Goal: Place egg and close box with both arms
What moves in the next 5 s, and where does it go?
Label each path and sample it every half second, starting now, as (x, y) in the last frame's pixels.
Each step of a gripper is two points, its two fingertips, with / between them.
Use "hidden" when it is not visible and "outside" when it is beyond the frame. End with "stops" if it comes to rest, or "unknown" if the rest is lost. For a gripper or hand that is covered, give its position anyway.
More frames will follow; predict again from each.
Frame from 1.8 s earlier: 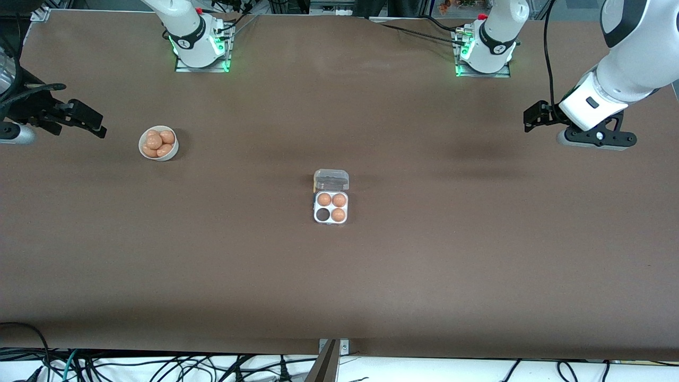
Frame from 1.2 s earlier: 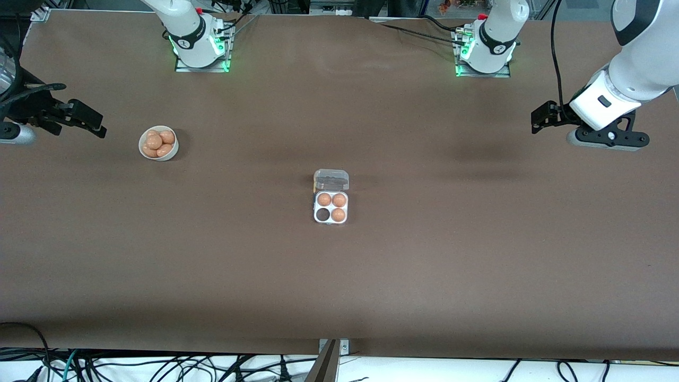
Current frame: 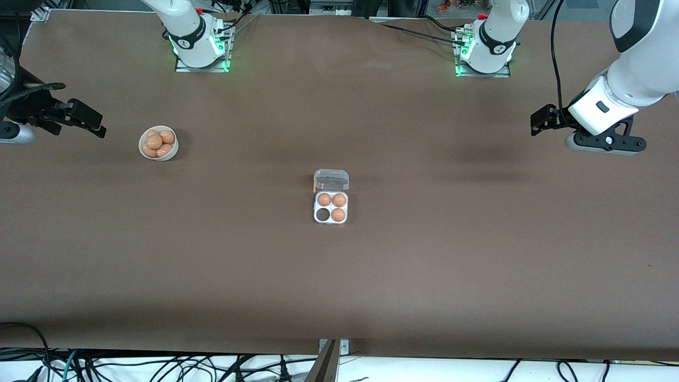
robot's right gripper: (61, 131)/(102, 134) (61, 131)/(102, 134) (61, 131)/(102, 134) (67, 135)/(107, 137) (92, 152)/(130, 146) (117, 164)/(150, 153) (118, 168)/(149, 157) (124, 171)/(154, 165) (133, 157)/(162, 152) (138, 150)/(166, 145) (140, 147)/(166, 142)

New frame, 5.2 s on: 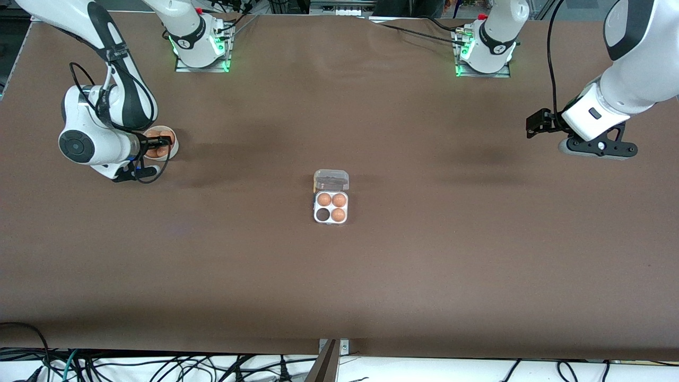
brown egg: (154, 141) (154, 141) (154, 141) (154, 141) (151, 144) (148, 151) (163, 174) (206, 187) (259, 196) (296, 203) (317, 206)
robot's right gripper: (141, 147)/(167, 142) (145, 146)/(166, 142) (148, 145)/(163, 143) (149, 145)/(162, 143) (143, 147)/(157, 145) (137, 155)/(151, 152) (149, 177)/(165, 173) (192, 193)/(208, 189) (246, 207)/(261, 203) (282, 216)/(298, 213) (308, 218)/(323, 215)

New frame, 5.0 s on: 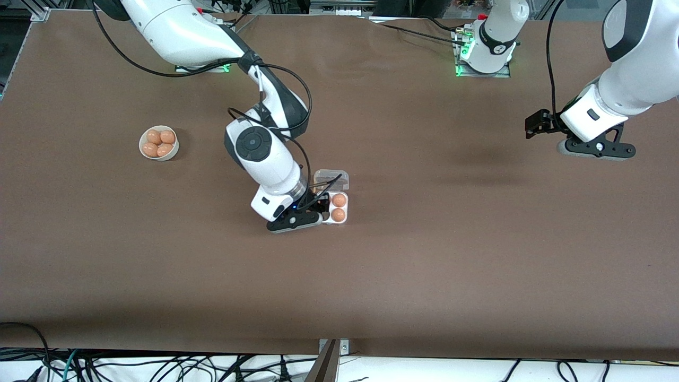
robot's right gripper: (307, 219)/(322, 216) (312, 218)/(327, 215) (317, 222)/(331, 219) (318, 221)/(332, 217) (318, 220)/(332, 216) (318, 217)/(332, 213) (318, 216)/(332, 213) (310, 218)/(337, 212) (304, 224)/(333, 217) (290, 232)/(320, 225) (223, 228)/(255, 220)

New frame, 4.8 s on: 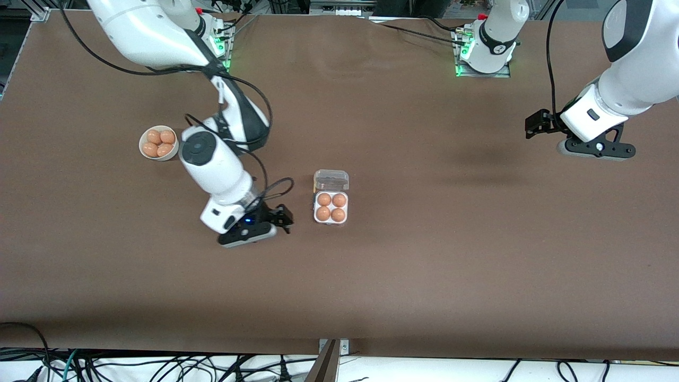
robot's left gripper: (528, 135)/(566, 140) (530, 136)/(568, 140) (520, 134)/(558, 139) (484, 126)/(522, 133) (431, 111)/(467, 114) (384, 106)/(419, 106) (361, 106)/(380, 105) (356, 113)/(356, 113) (344, 127)/(344, 127) (337, 143)/(337, 143) (331, 158)/(332, 158)
robot's right gripper: (257, 239)/(288, 231) (186, 208)/(220, 202) (109, 163)/(149, 163) (61, 127)/(105, 131) (47, 122)/(89, 126) (47, 122)/(90, 126) (48, 123)/(91, 126) (52, 126)/(94, 129) stops

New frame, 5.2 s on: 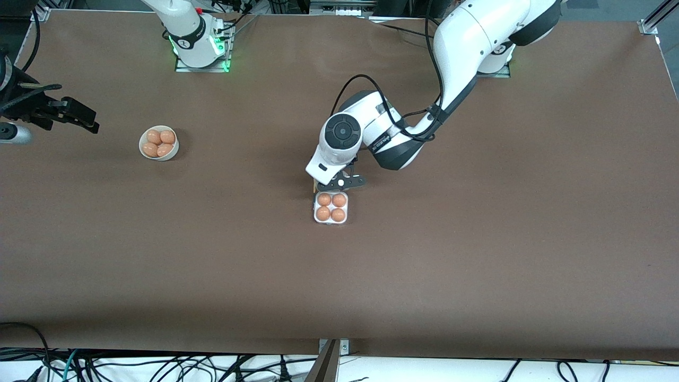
robot's left gripper: (332, 164)/(332, 164) (332, 169)/(332, 169) (335, 178)/(335, 178) (337, 186)/(337, 186) (339, 195)/(339, 195) (336, 197)/(341, 196) (333, 188)/(360, 184) (362, 170)/(395, 168) (406, 149)/(443, 149) (455, 146)/(494, 150) (521, 136)/(562, 144)

